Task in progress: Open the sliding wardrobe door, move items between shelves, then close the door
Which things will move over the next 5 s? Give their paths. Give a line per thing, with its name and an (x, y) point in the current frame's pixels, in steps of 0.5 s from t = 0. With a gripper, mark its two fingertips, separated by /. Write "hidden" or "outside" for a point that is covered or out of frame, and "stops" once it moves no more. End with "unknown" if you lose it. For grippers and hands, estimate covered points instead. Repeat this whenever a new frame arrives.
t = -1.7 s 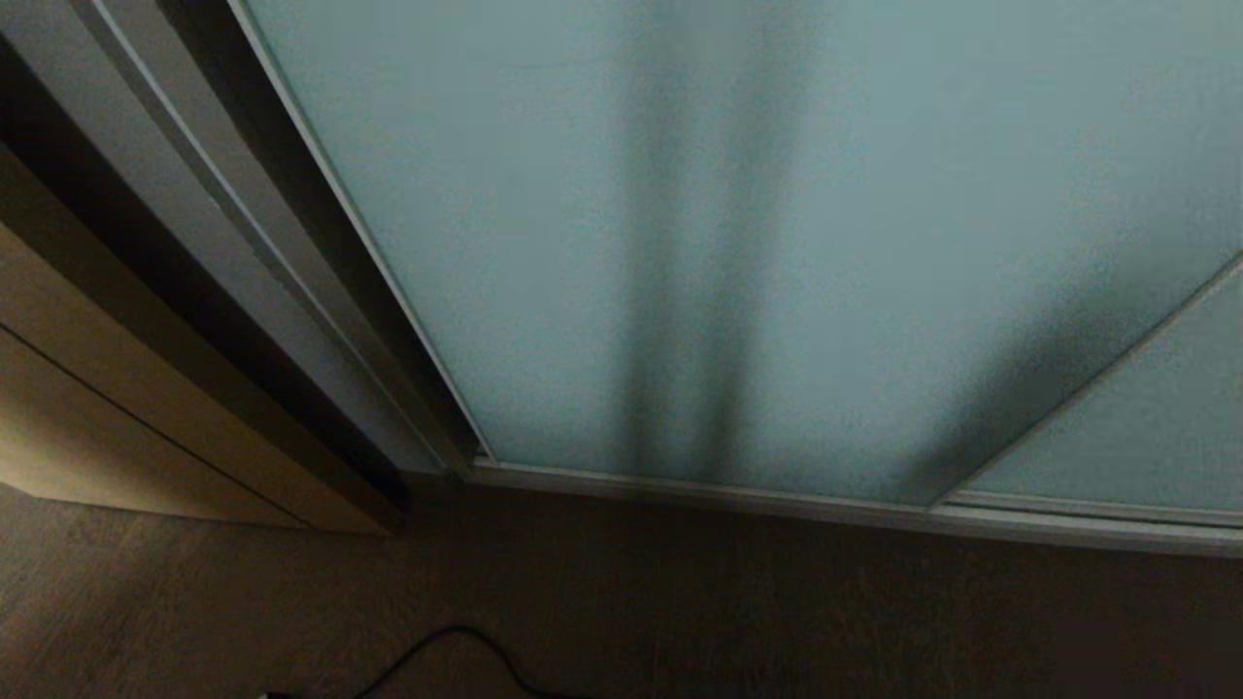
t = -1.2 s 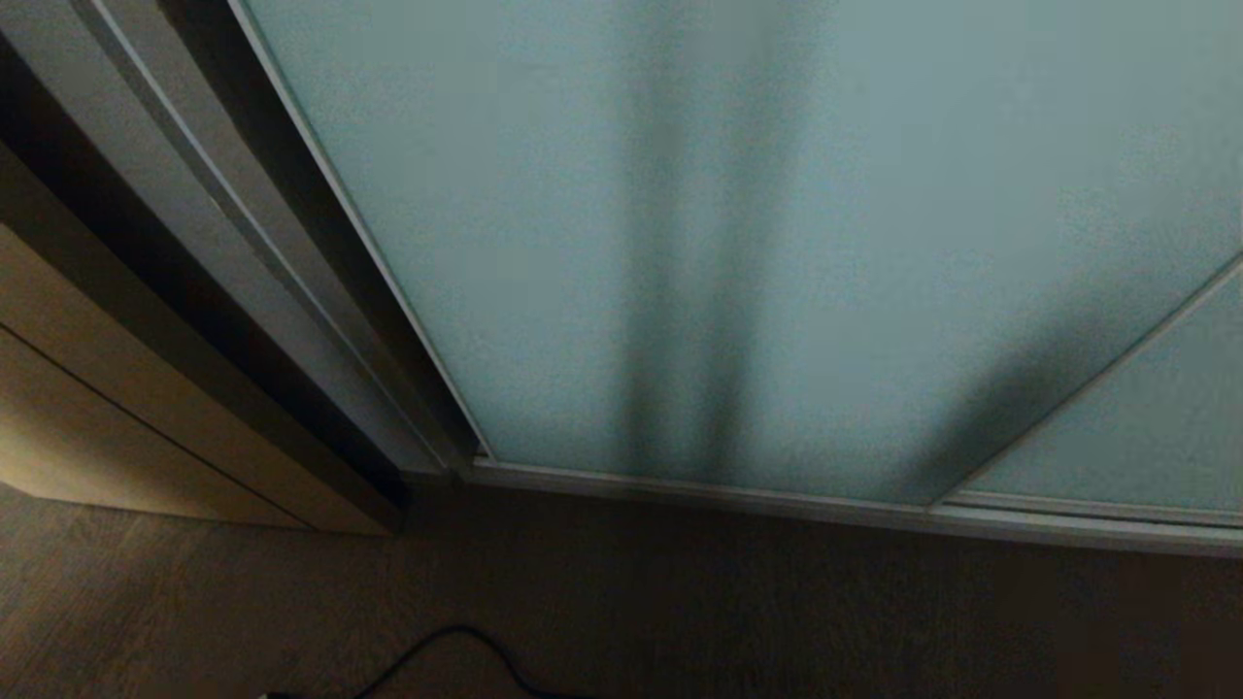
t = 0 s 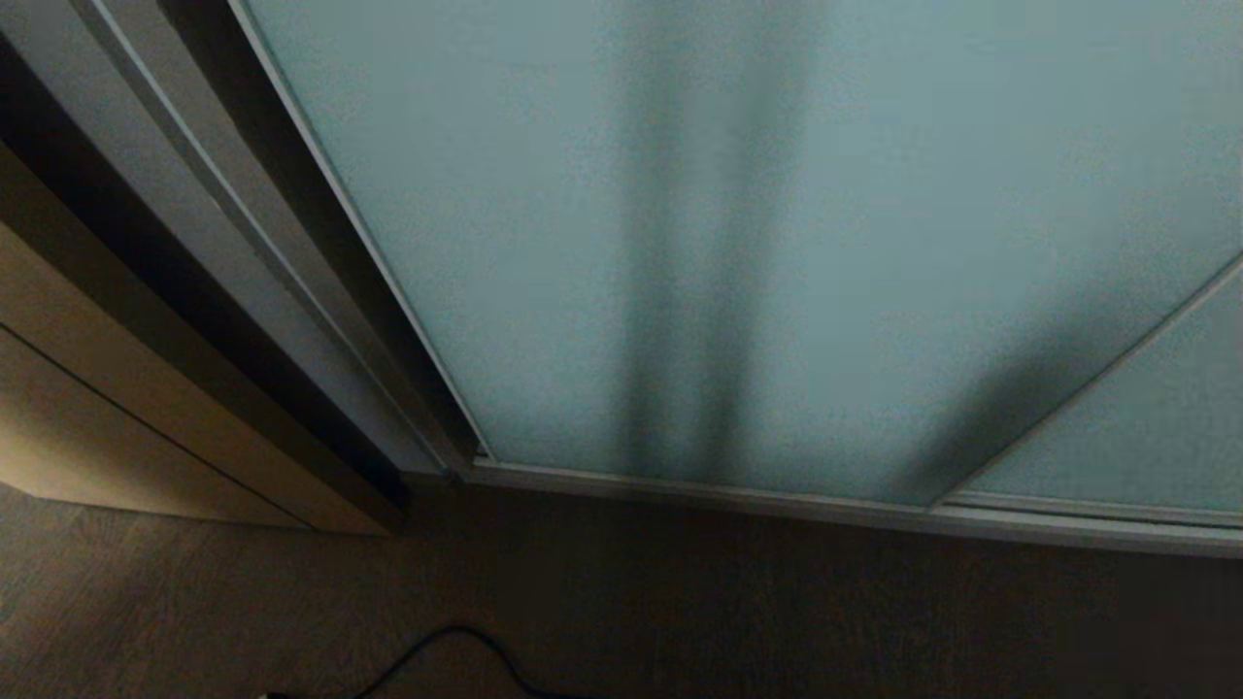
pale blue sliding wardrobe door: (734, 221) (724, 232) (714, 242) (707, 249) (707, 249) (707, 249) (707, 249) (707, 249) (707, 249) (733, 252) (811, 262)

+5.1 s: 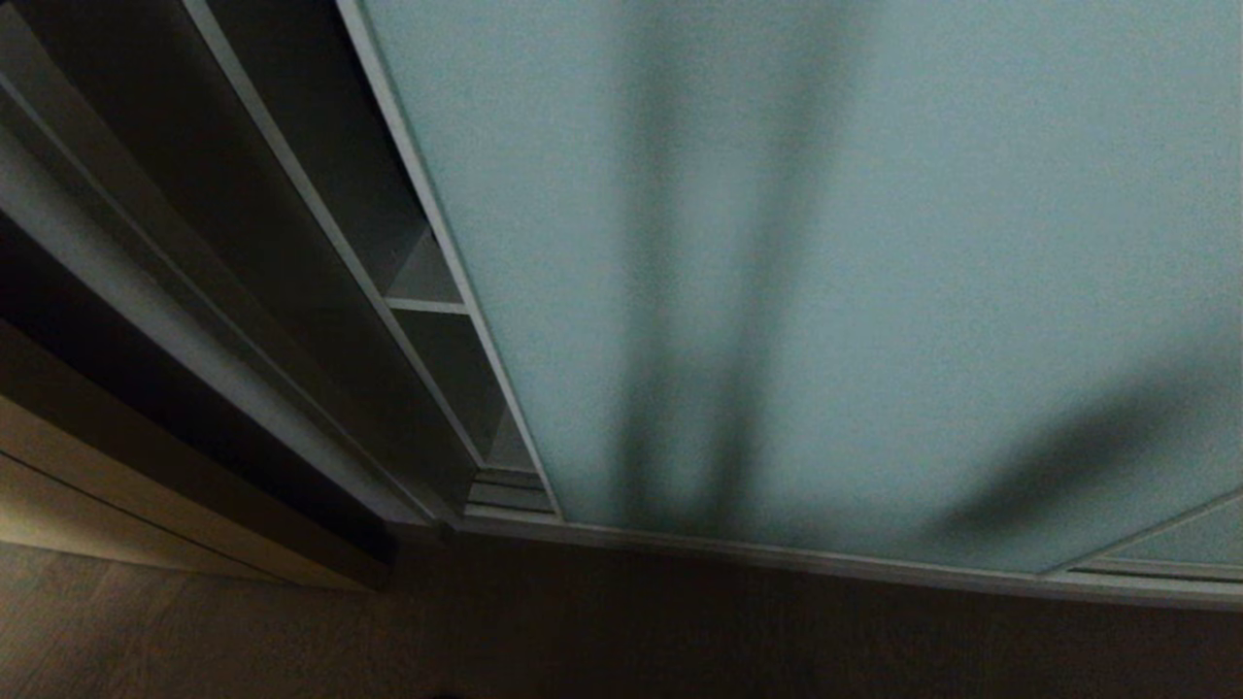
pale blue sliding wardrobe door: (831, 264) (919, 281) (990, 298) (1042, 328) (1081, 374) (1100, 422) (1111, 461) (1120, 484) (1125, 494) (1132, 516) (1140, 551)
black fabric bag: hidden hidden (721, 188) (721, 188) (721, 188) (721, 188) (721, 188) (721, 188) (721, 188) (724, 199) (730, 221)
robot's left gripper: outside outside outside (160, 52)/(162, 51) (314, 197)/(316, 196) (456, 139)/(458, 138) (540, 186)/(573, 172) (560, 205)/(613, 161) (574, 214)/(631, 160) (583, 241)/(645, 188) (581, 243)/(644, 190)

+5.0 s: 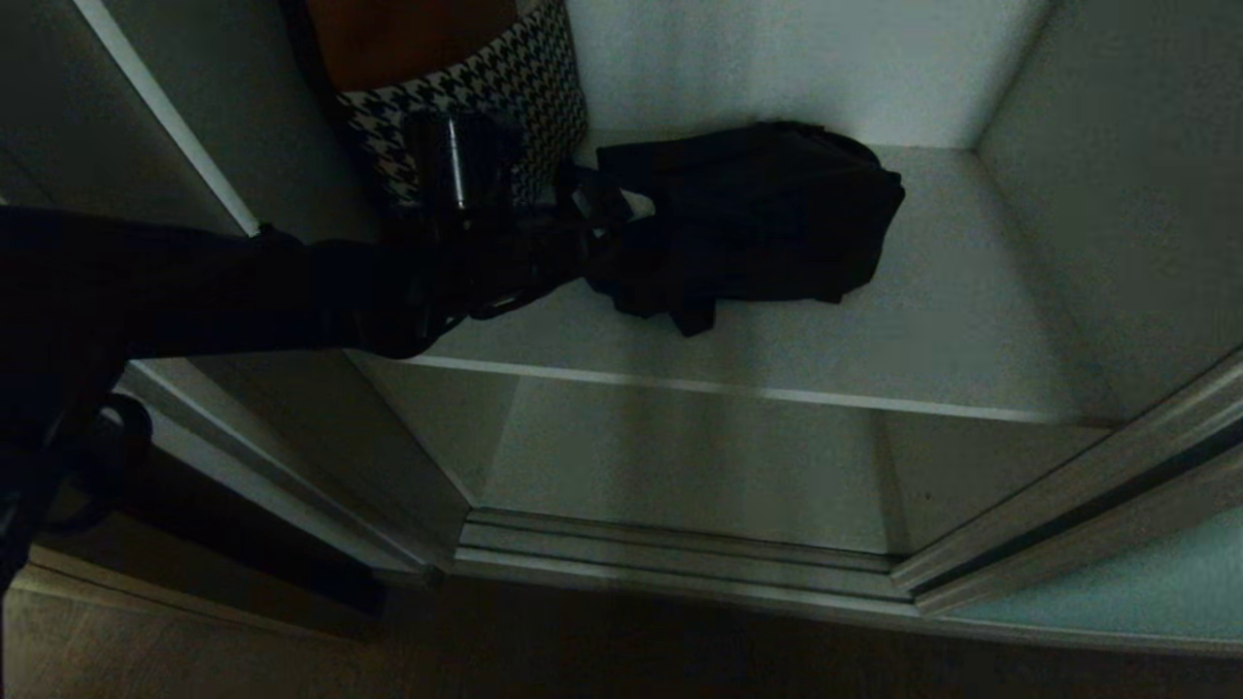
black fabric bag: (730, 221) (730, 221) (730, 221) (730, 221) (731, 221) (734, 222) (737, 223) (725, 227) (700, 233) (647, 251) (601, 259)
robot's left gripper: (581, 243)/(644, 190) (568, 231)/(636, 170) (574, 214)/(636, 141) (586, 250)/(642, 185) (603, 257)/(658, 196) (622, 244)/(647, 216) (637, 241)/(641, 236) (622, 217)/(628, 213) (581, 163)/(589, 160) (515, 135)/(524, 134) (471, 102)/(481, 101)

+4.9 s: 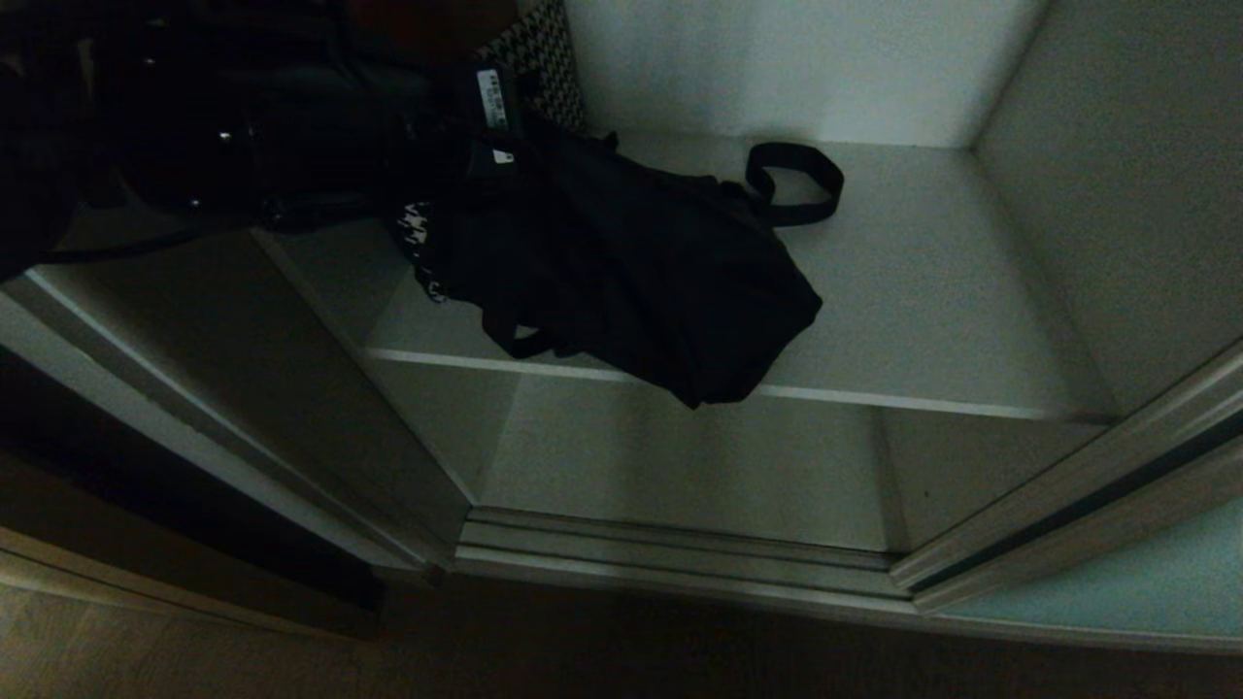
pale blue sliding wardrobe door: (1140, 551) (1140, 551) (1139, 546) (1135, 521) (1131, 487) (1127, 452) (1125, 427) (1125, 427) (1125, 427) (1126, 420) (1131, 417)
black fabric bag: (606, 258) (588, 261) (568, 255) (549, 240) (529, 234) (508, 229) (469, 225) (392, 230) (346, 251) (328, 250) (363, 249)
robot's left gripper: (481, 108)/(491, 107) (455, 112)/(465, 111) (437, 82)/(447, 81) (432, 63)/(442, 62) (434, 61)/(444, 60) (420, 41)/(431, 41) outside outside outside outside outside

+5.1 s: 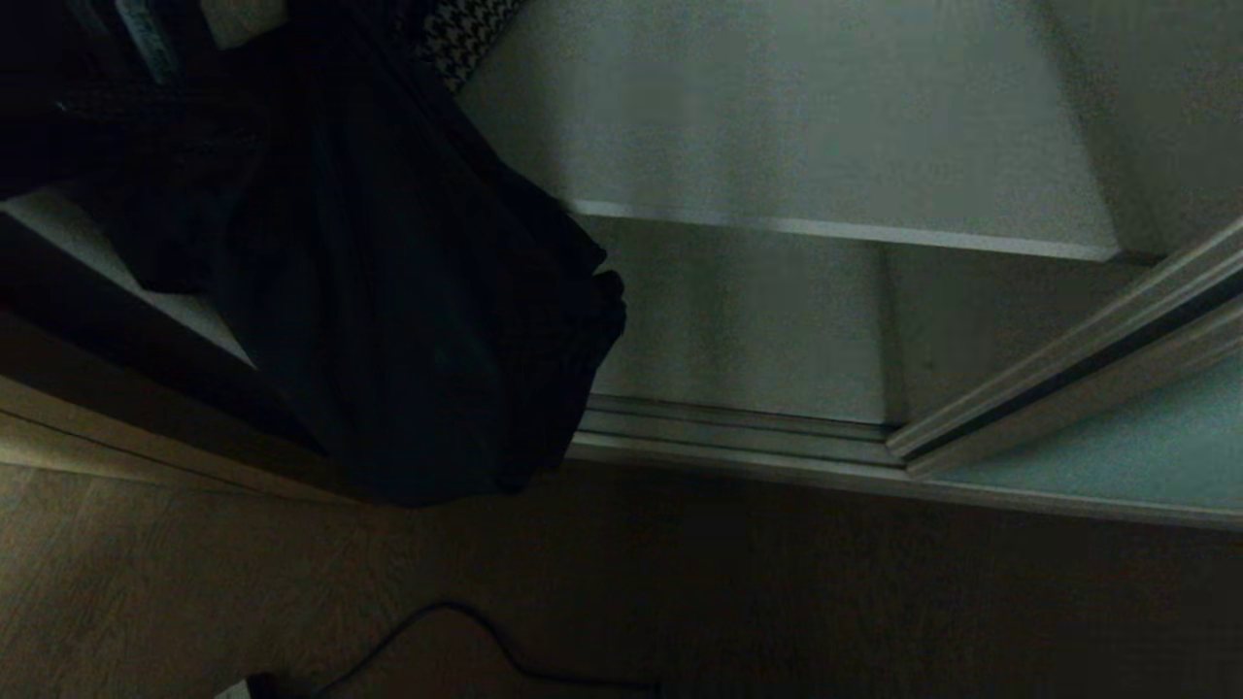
black fabric bag: (375, 249) (376, 233) (378, 216) (387, 200) (402, 193) (378, 218) (379, 285) (548, 464) (575, 339) (568, 309) (572, 292)
robot's left gripper: outside outside outside outside (354, 40)/(366, 43) (281, 127)/(293, 132) (285, 314)/(295, 322) (432, 334)/(440, 338) (580, 307)/(589, 308) (613, 214)/(620, 213) (587, 117)/(594, 115)

